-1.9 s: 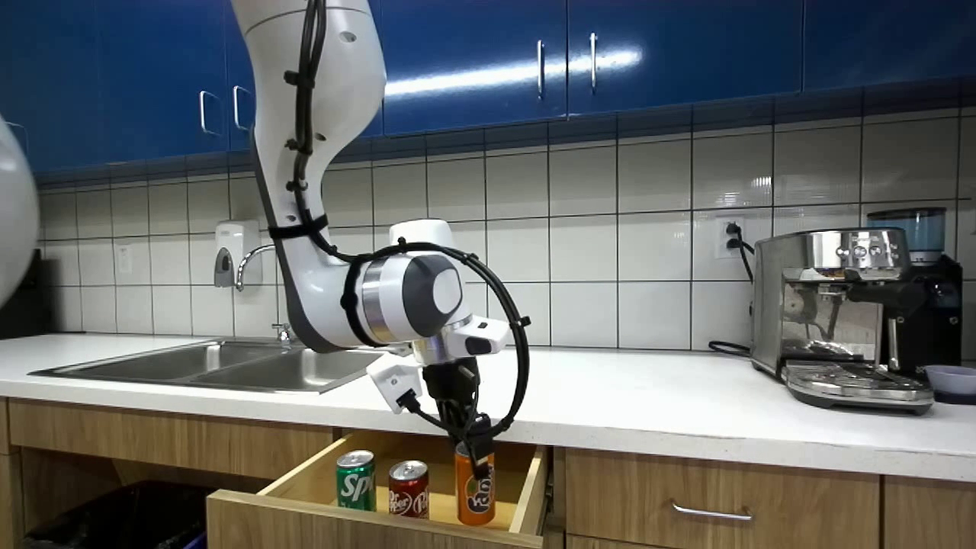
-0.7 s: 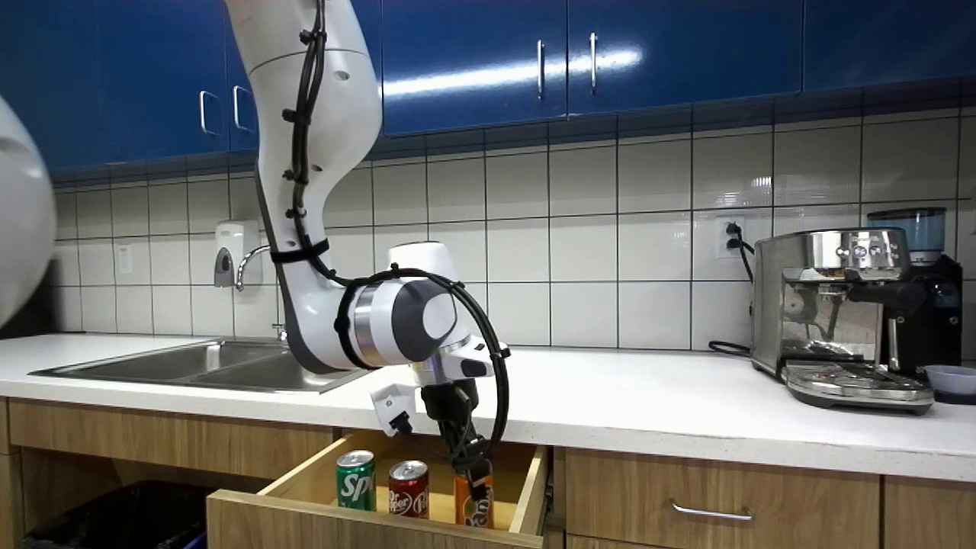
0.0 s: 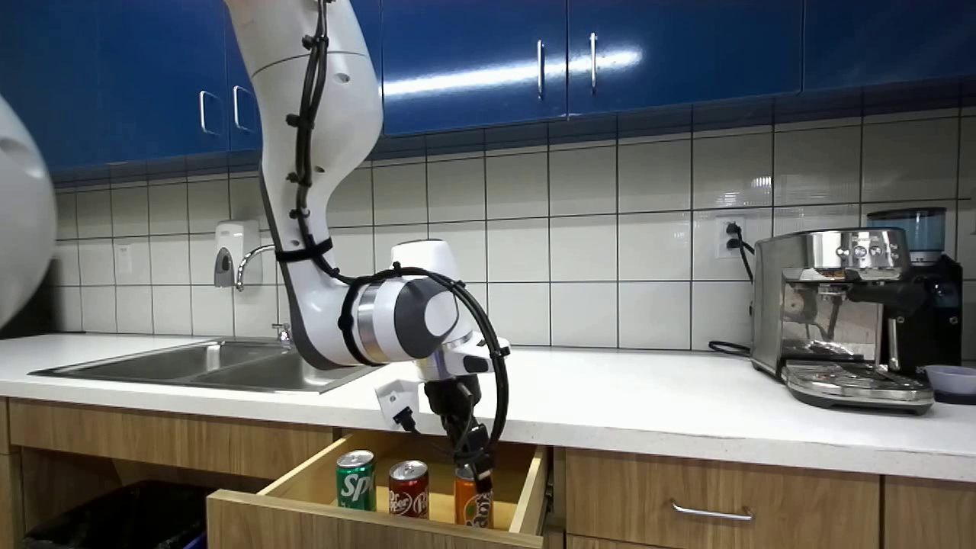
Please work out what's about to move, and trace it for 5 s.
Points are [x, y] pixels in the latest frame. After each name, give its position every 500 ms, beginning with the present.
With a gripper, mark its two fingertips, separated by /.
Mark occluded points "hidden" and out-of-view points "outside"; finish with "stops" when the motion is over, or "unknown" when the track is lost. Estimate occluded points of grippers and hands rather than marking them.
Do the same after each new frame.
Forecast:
gripper: [485, 489]/[460, 460] [486, 483]/[461, 455] [483, 472]/[456, 445] [475, 466]/[448, 438] [466, 460]/[438, 432] [454, 448]/[415, 425] [432, 449]/[388, 429] [432, 451]/[388, 431] [432, 452]/[388, 432] [424, 447]/[379, 429] [400, 444]/[351, 428]

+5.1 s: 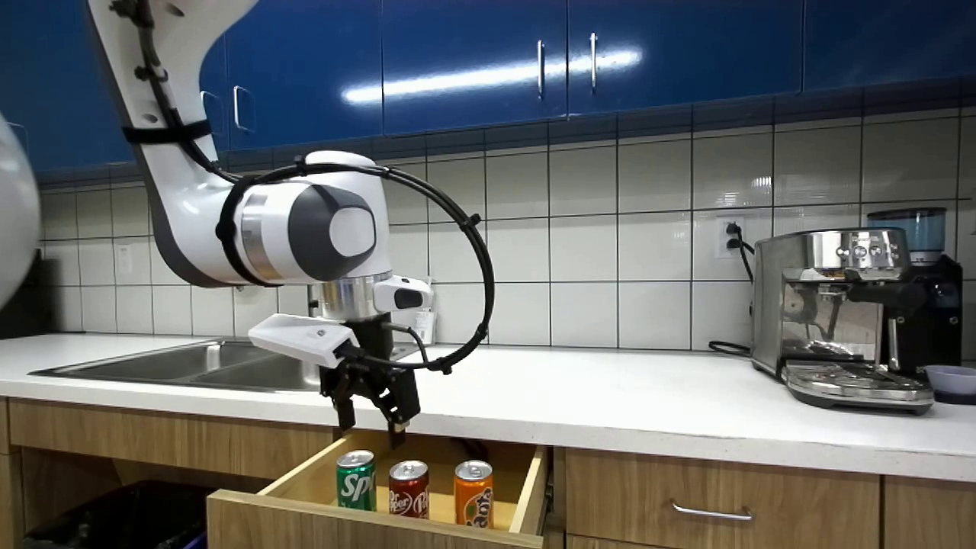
gripper: [398, 444]/[348, 429] [388, 455]/[334, 441] [382, 460]/[324, 448] [376, 465]/[317, 453] [368, 481]/[307, 469] [357, 508]/[290, 496] [352, 537]/[283, 524] outside/[293, 546] outside outside/[320, 543] [393, 544]/[329, 535]

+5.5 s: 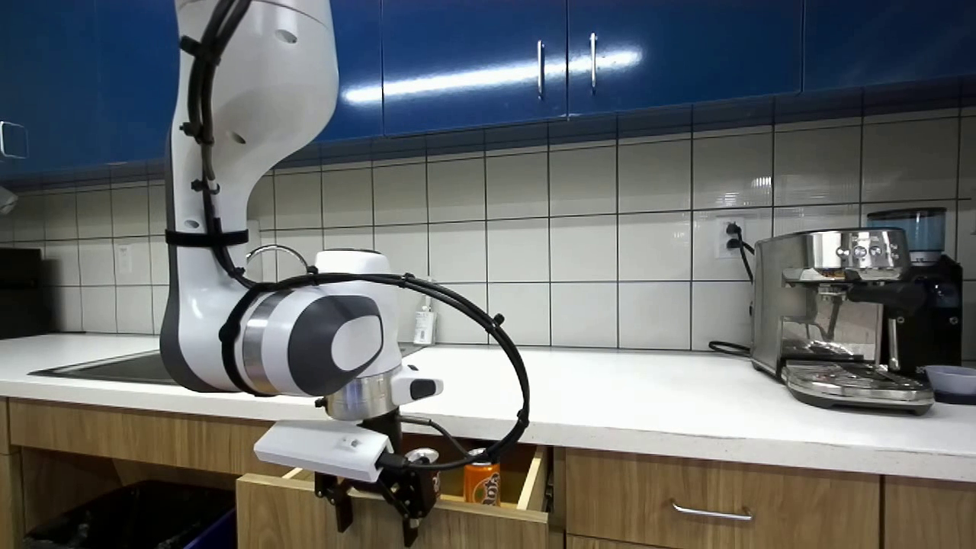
gripper: [408, 539]/[345, 528] [421, 534]/[358, 524] [426, 527]/[364, 518] [428, 521]/[366, 512] [430, 514]/[368, 505] [437, 497]/[377, 490] [448, 473]/[391, 468] [436, 467]/[377, 462] [429, 488]/[366, 481] [420, 510]/[355, 502] [422, 520]/[358, 513]

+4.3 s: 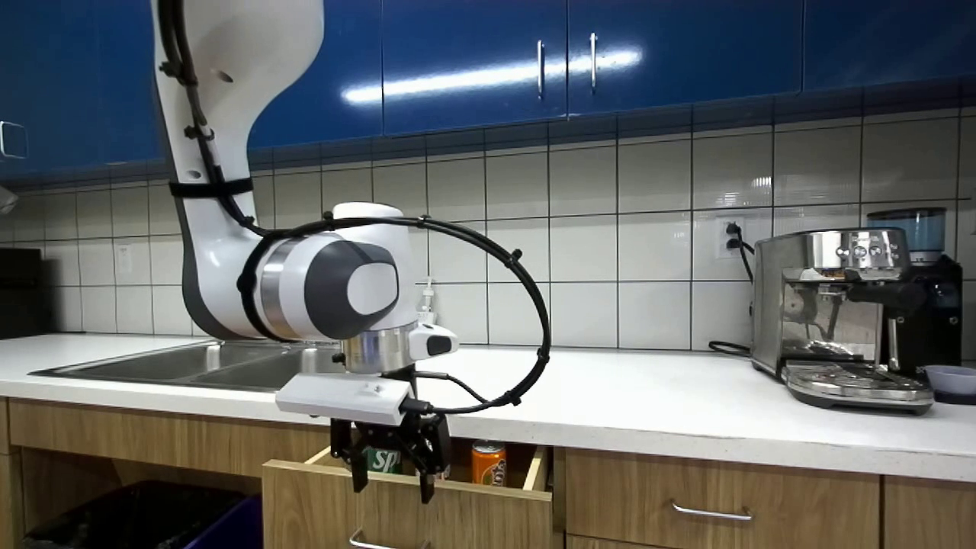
wooden drawer: [415, 503] [415, 503] [415, 503] [416, 503] [420, 501] [423, 499] [425, 498] [427, 497] stops
gripper: [426, 496]/[362, 489] [419, 519]/[355, 512] [424, 518]/[362, 511] [431, 510]/[372, 503] [440, 508]/[382, 501] [447, 505]/[391, 499] [450, 501]/[395, 495] [453, 498]/[398, 492] [456, 494]/[402, 488] [463, 487]/[410, 481] [466, 484]/[413, 479]

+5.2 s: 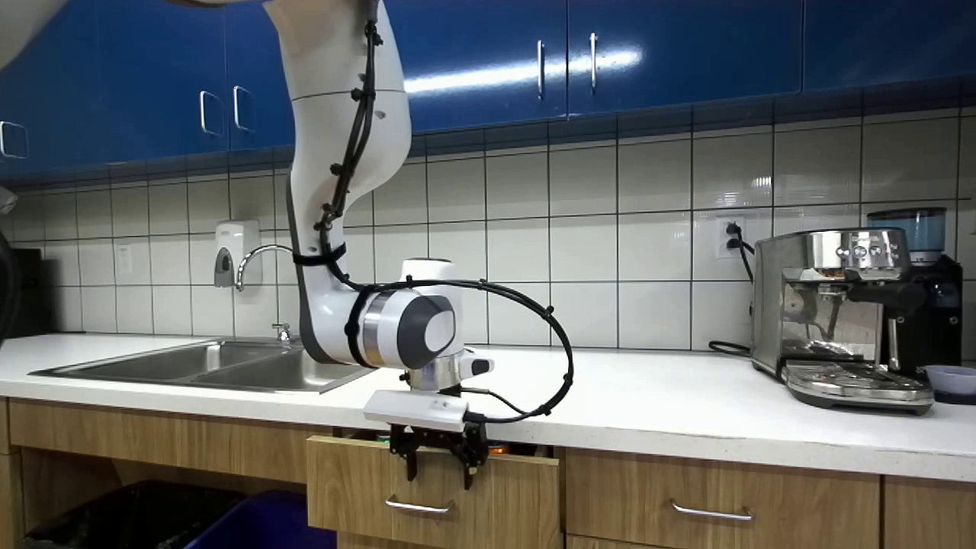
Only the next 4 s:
gripper: [466, 485]/[413, 479] [465, 484]/[413, 478] [452, 483]/[397, 477] [446, 481]/[388, 475] [444, 468]/[383, 461] [441, 436]/[380, 430] [445, 395]/[385, 390] stops

